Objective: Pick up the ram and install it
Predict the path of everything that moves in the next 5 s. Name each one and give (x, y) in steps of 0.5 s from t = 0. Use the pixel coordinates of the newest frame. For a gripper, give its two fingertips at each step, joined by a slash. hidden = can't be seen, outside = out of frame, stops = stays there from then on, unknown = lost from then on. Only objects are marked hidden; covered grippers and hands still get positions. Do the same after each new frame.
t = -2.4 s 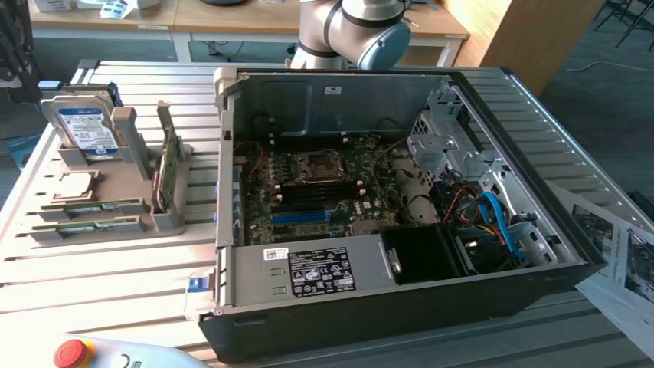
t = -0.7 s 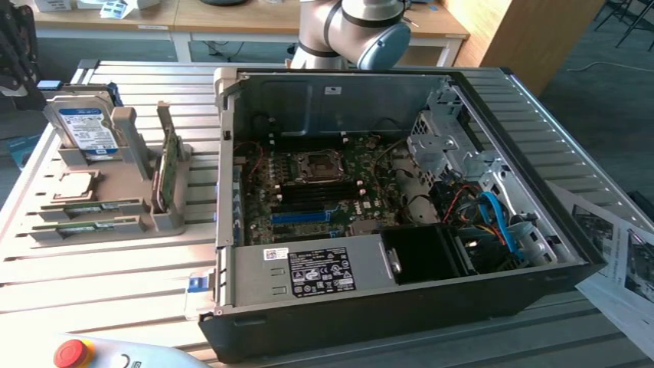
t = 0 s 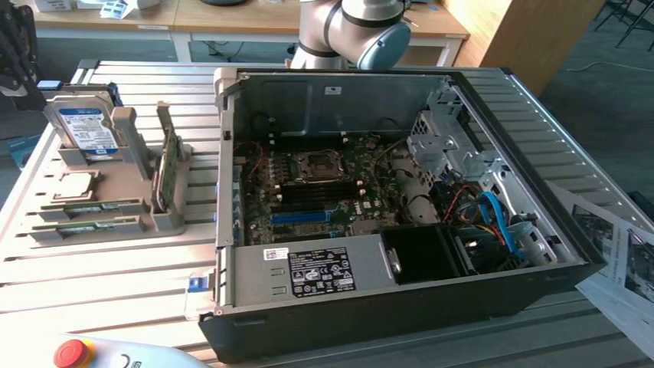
gripper: (37, 109)/(37, 109) (37, 109)/(37, 109) (39, 107)/(35, 113) (39, 106)/(35, 113) (39, 106)/(35, 113) (39, 106)/(35, 113) (41, 109)/(37, 117) (44, 114)/(40, 121) (47, 118)/(43, 126) (49, 122)/(45, 129) (51, 125)/(47, 132)

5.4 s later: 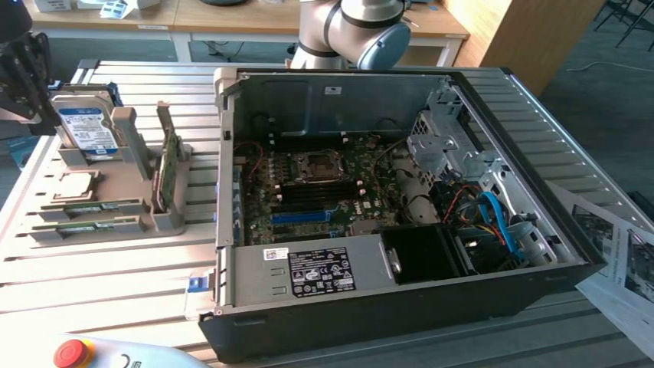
gripper: (53, 127)/(49, 135) (55, 131)/(51, 139) (61, 141)/(57, 148) (64, 145)/(60, 152) (66, 148)/(62, 156) (68, 152)/(65, 160) (71, 156)/(67, 164) (73, 160)/(70, 167) (75, 163)/(72, 170) (77, 166)/(74, 173) (79, 169)/(76, 177)

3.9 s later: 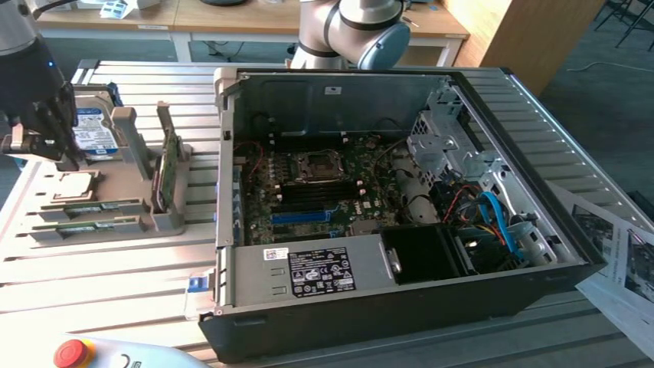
gripper: (75, 162)/(71, 170) (76, 165)/(73, 173) (79, 169)/(76, 176) (80, 172)/(77, 179) (82, 174)/(79, 181) stops

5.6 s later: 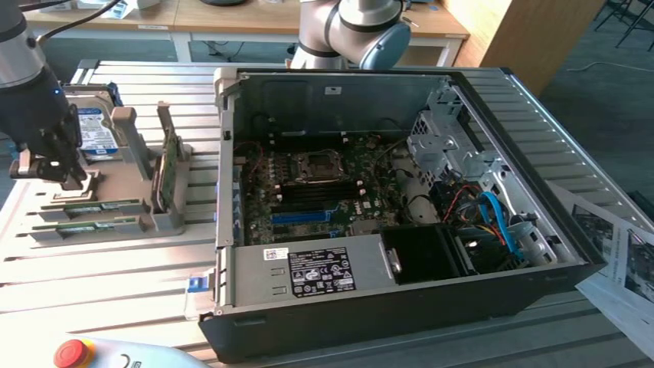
gripper: (79, 181)/(75, 188) (78, 183)/(75, 191) (77, 185)/(74, 193) (76, 188)/(73, 196) (75, 190)/(72, 198) (75, 192)/(71, 200) (75, 192)/(72, 200) (79, 192)/(75, 200) (83, 192)/(80, 200) (88, 192)/(85, 200) (93, 192)/(90, 200)

